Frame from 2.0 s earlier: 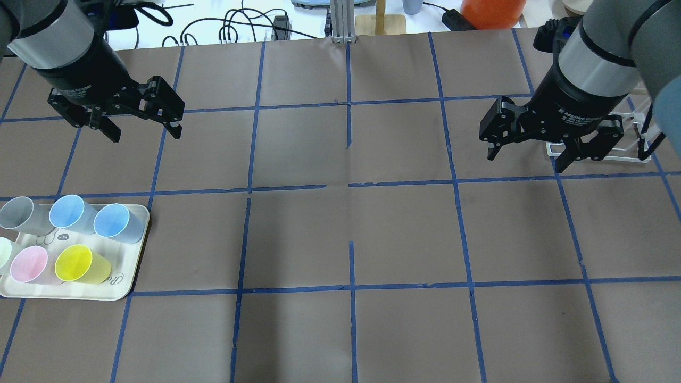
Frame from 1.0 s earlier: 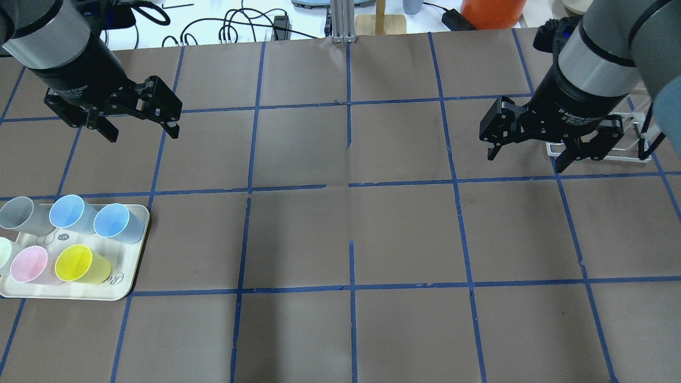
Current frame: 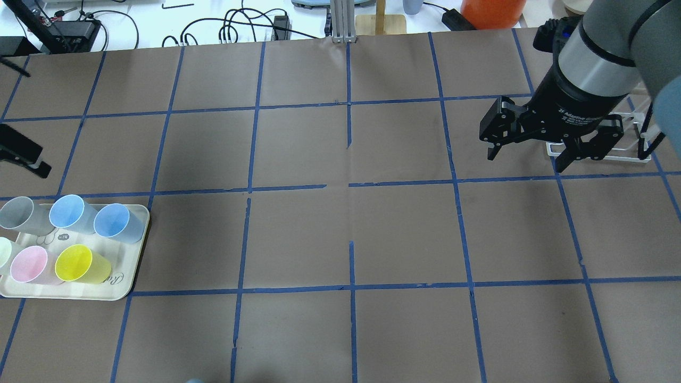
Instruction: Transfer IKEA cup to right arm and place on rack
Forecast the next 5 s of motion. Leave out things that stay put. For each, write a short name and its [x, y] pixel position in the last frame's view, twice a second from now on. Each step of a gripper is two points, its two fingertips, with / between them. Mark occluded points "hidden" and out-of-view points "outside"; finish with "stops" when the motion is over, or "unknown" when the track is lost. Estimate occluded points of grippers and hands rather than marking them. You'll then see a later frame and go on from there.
white cup: [4, 256] [4, 256] [4, 256] [4, 256] [4, 256] [4, 256] [4, 256] [1, 256] hidden [23, 131] [98, 74]
robot's left gripper: outside/[46, 174] outside outside outside outside outside/[1, 263] outside outside outside outside [101, 77]/[102, 77]
robot's right gripper: [493, 156]/[554, 167] [493, 156]/[554, 167] [493, 157]/[554, 168] [493, 157]/[554, 168] [493, 158]/[553, 169] [492, 161]/[552, 172] [472, 159]/[529, 174] [423, 126]/[468, 159] [407, 71]/[433, 126] [394, 31]/[404, 97] [390, 17]/[392, 83]

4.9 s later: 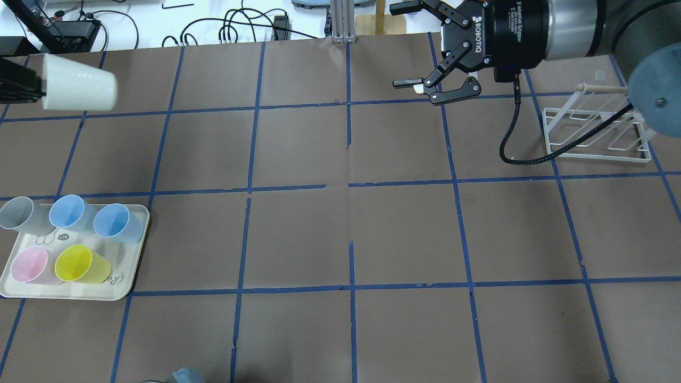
white cup: [79, 85] [160, 39] [213, 17] [270, 12] [296, 16] [302, 22] [305, 25] stops
robot's left gripper: [74, 94]/[74, 93] [160, 46]/[160, 44] [241, 20]/[241, 18] [280, 26]/[279, 25] [298, 31]/[298, 30] [301, 37]/[301, 35] [303, 39]/[303, 37] [303, 40]/[303, 39] [304, 42]/[303, 40] [304, 43]/[304, 41] [303, 59]/[295, 23]
robot's right gripper: [391, 16]/[393, 83] [387, 23]/[389, 87] [367, 31]/[370, 95] [356, 18]/[358, 82] outside/[352, 61] outside/[351, 49] outside/[335, 50] outside/[325, 43] outside/[313, 53] [305, 5]/[306, 48] [306, 6]/[306, 48]

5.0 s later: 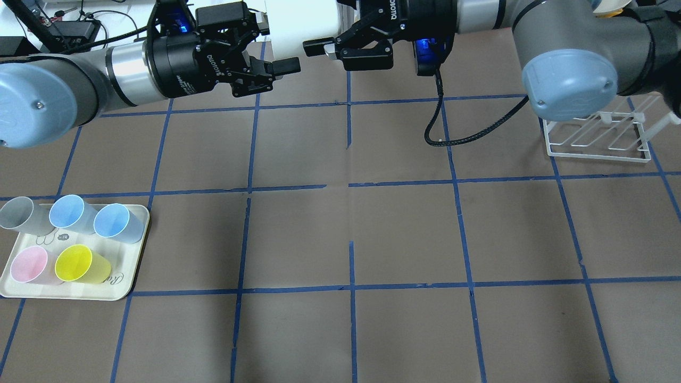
white cup: [304, 28] [315, 19] [332, 6] [352, 0] hidden hidden [406, 0] [426, 35] [480, 70] [544, 58] [591, 43]
robot's left gripper: [302, 59]/[295, 23] [301, 63]/[292, 20] [301, 63]/[292, 20] [300, 64]/[291, 20] [287, 95]/[289, 56] [219, 138]/[245, 124] [145, 126]/[188, 133] [146, 103]/[201, 104] [132, 104]/[187, 99] stops
robot's right gripper: [306, 6]/[306, 48] [317, 1]/[316, 42] outside/[334, 22] outside/[357, 9] outside/[392, 2] outside outside [407, 0]/[425, 40] [467, 61]/[501, 78] [529, 50]/[567, 60] [574, 33]/[613, 39]

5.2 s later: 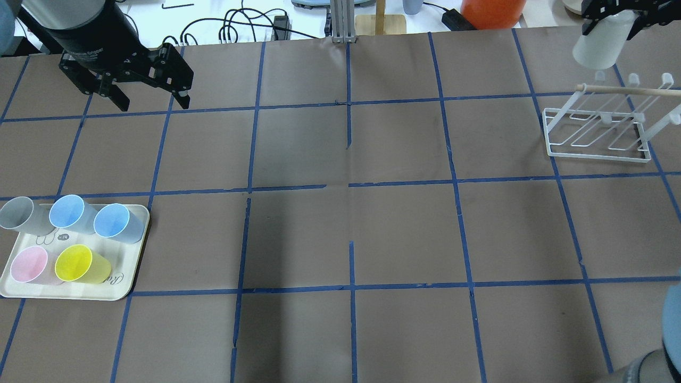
white cup: [603, 40] [614, 43] [614, 48] [609, 59] [606, 64] [603, 69] [598, 76] [590, 87] stops
robot's right gripper: [586, 32]/[624, 36] [601, 34]/[637, 37] [602, 38]/[636, 41] [597, 49]/[630, 53] [595, 54]/[627, 59] [591, 61]/[623, 66] [587, 67]/[620, 72] [585, 66]/[627, 73] [602, 47]/[649, 55] [587, 33]/[640, 42] [515, 65]/[572, 72]

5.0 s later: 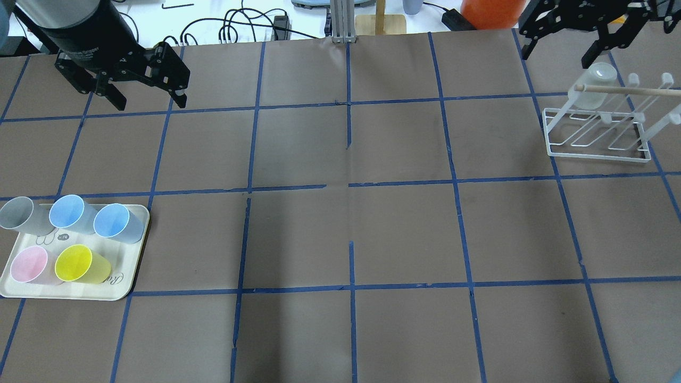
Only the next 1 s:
robot's right gripper: [514, 65]/[570, 73] [490, 97]/[552, 101] [489, 139]/[552, 143]

